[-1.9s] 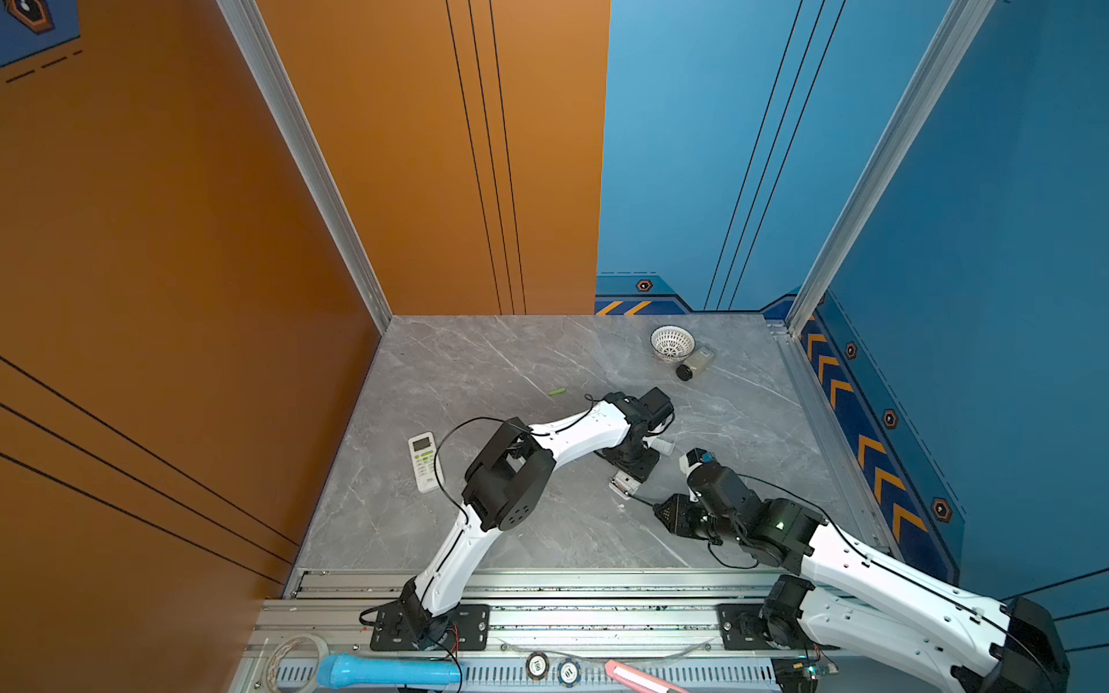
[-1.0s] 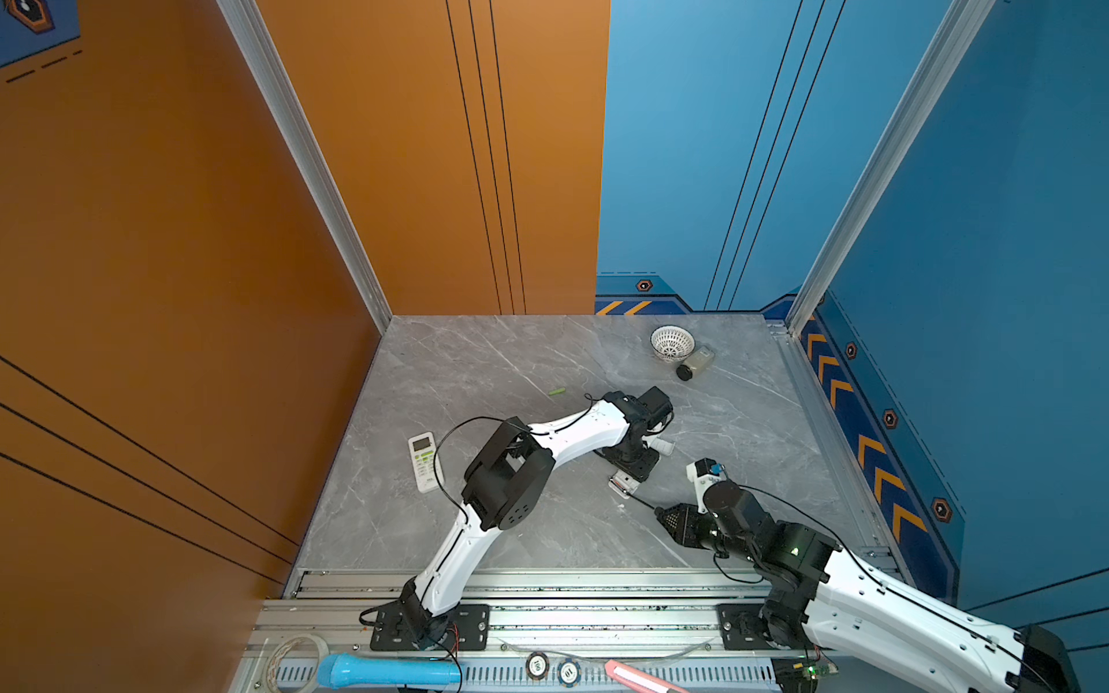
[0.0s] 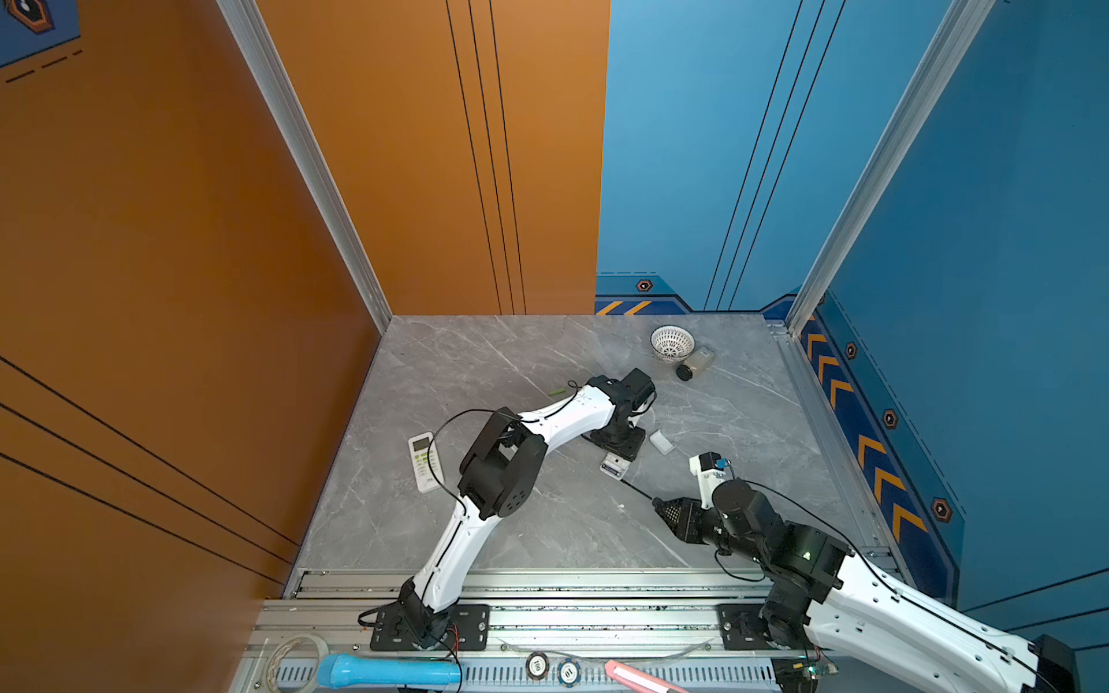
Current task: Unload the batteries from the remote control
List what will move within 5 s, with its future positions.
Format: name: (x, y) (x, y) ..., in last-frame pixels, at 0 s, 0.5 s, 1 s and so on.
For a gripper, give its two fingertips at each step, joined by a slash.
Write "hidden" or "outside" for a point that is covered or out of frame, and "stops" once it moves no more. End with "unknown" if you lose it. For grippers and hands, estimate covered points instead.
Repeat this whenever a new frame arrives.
black and yellow screwdriver: (653, 499) (652, 492) (653, 490) (650, 489) (648, 487) (645, 485) (642, 484) (641, 485) (634, 481) (646, 485) (652, 487)
robot's right gripper: (657, 507)/(665, 509) (655, 496)/(664, 498) (655, 496)/(665, 498) (651, 496)/(661, 498) (652, 494)/(661, 497) (648, 493)/(658, 495) (643, 491)/(652, 494) (643, 492)/(652, 494) (637, 490)/(645, 491) (648, 495)/(657, 496) (656, 495)/(665, 497)

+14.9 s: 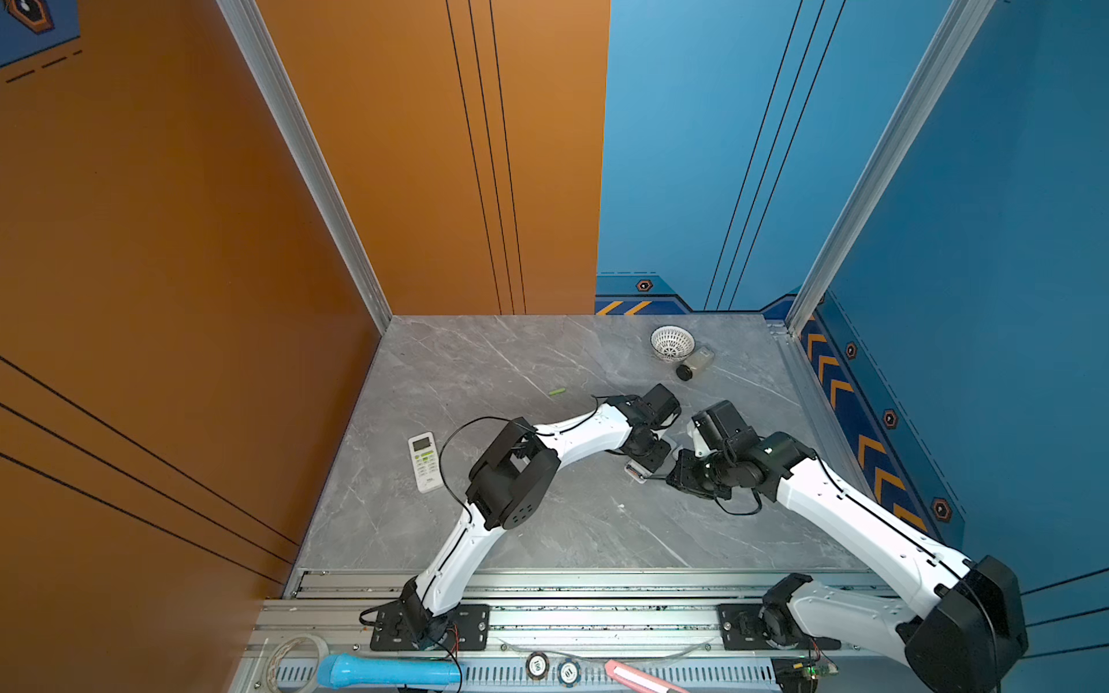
black and yellow screwdriver: (674, 480) (672, 480) (670, 477) (670, 475) (672, 475) (676, 473) (680, 464) (684, 449) (684, 441) (679, 437) (678, 425)
small dark battery: (636, 471) (636, 471) (620, 467) (602, 465) (583, 468) stops
robot's left gripper: (642, 452)/(660, 464) (643, 452)/(660, 464) (643, 452)/(660, 464) (643, 452)/(660, 464) (640, 449)/(658, 460) (621, 438)/(652, 452) (600, 399)/(639, 404) (519, 376)/(560, 371) (490, 396)/(531, 388) (440, 428)/(482, 410) (400, 462)/(439, 437)
robot's right gripper: (668, 481)/(679, 484) (667, 481)/(678, 484) (665, 479)/(676, 482) (662, 482)/(673, 484) (668, 477)/(678, 480) (673, 478)/(684, 480) (679, 473)/(689, 476) (681, 449)/(691, 453) (681, 439)/(691, 443) (671, 434)/(682, 439) (668, 408)/(697, 420)

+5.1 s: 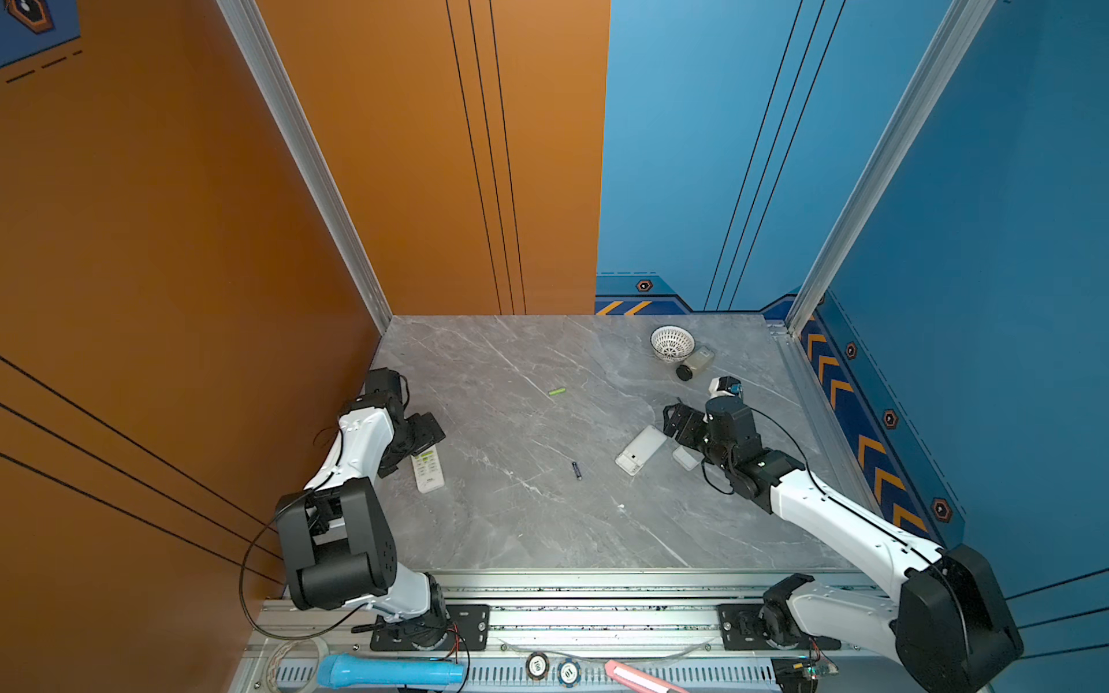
white remote control with display: (425, 461) (425, 461) (425, 461) (425, 461) (425, 461) (452, 454) (530, 414) (563, 404) (598, 395) (594, 406) (580, 421)
black and yellow screwdriver: (677, 423) (669, 433) (659, 456) stops
robot's left gripper: (396, 466)/(435, 440) (397, 467)/(433, 441) (423, 462)/(458, 436) (408, 479)/(446, 455) (411, 471)/(440, 456) (446, 457)/(465, 444) (524, 422)/(537, 406) (533, 421)/(544, 404) (526, 377)/(543, 344) (566, 404)/(586, 368) (583, 411)/(585, 406)
robot's right gripper: (665, 410)/(699, 424) (662, 422)/(700, 438) (658, 425)/(694, 443) (637, 425)/(672, 440) (592, 444)/(628, 449) (570, 434)/(602, 438) (533, 439)/(559, 439) (535, 423)/(540, 423) (592, 411)/(599, 409) (599, 423)/(605, 417) (596, 433)/(602, 424)

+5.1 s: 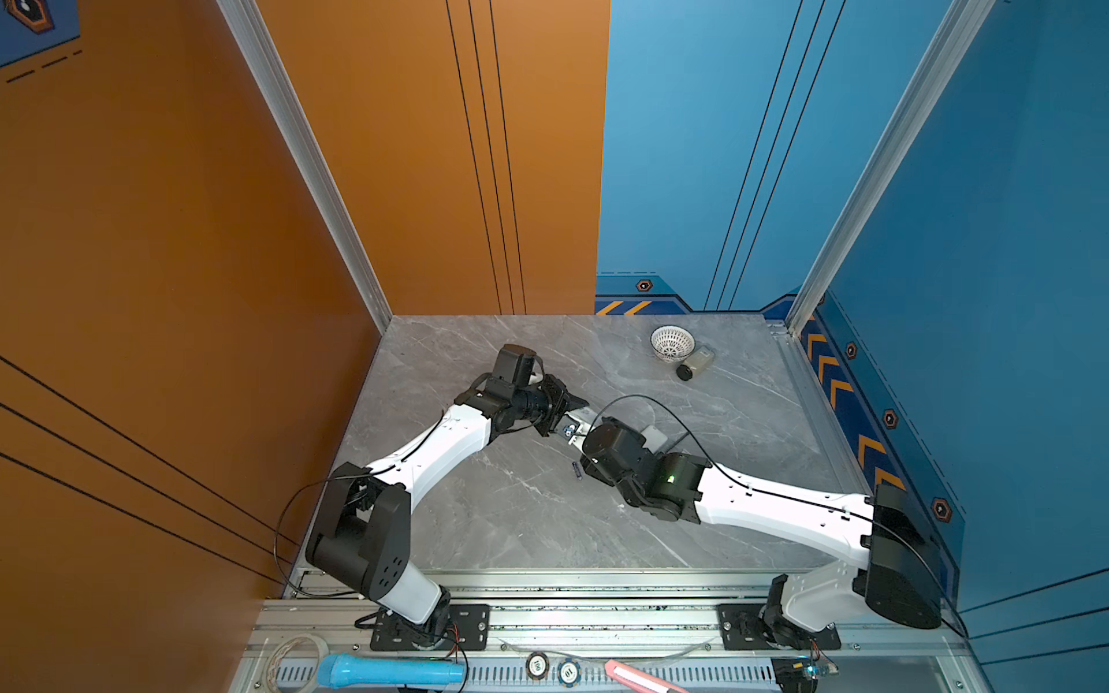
white remote control with display: (577, 424) (570, 412) (556, 414) (545, 418) (537, 429) (508, 444) (519, 475) (528, 484) stops
black and yellow screwdriver: (660, 456) (660, 456) (660, 456) (660, 456) (660, 456) (660, 456) (660, 456) (660, 456) (659, 454) (656, 458) (644, 437)
white battery cover: hidden hidden hidden (560, 430) hidden (594, 483) stops
robot's left gripper: (583, 409)/(585, 403) (530, 401)/(532, 397) (537, 391)/(539, 388) (536, 396)/(539, 393) (534, 404)/(537, 402) (496, 420)/(499, 417) (494, 468)/(501, 458) (482, 501)/(500, 463) (473, 472)/(505, 439) (497, 453)/(531, 426) (558, 421)/(584, 398)
robot's right gripper: (589, 443)/(605, 420) (569, 429)/(596, 433) (556, 428)/(571, 442) (561, 427)/(569, 436) (565, 425)/(570, 431) (590, 423)/(613, 437) (650, 457)/(677, 472) (644, 464)/(662, 475) (643, 461)/(658, 469) (647, 467)/(658, 470) (647, 455)/(657, 454)

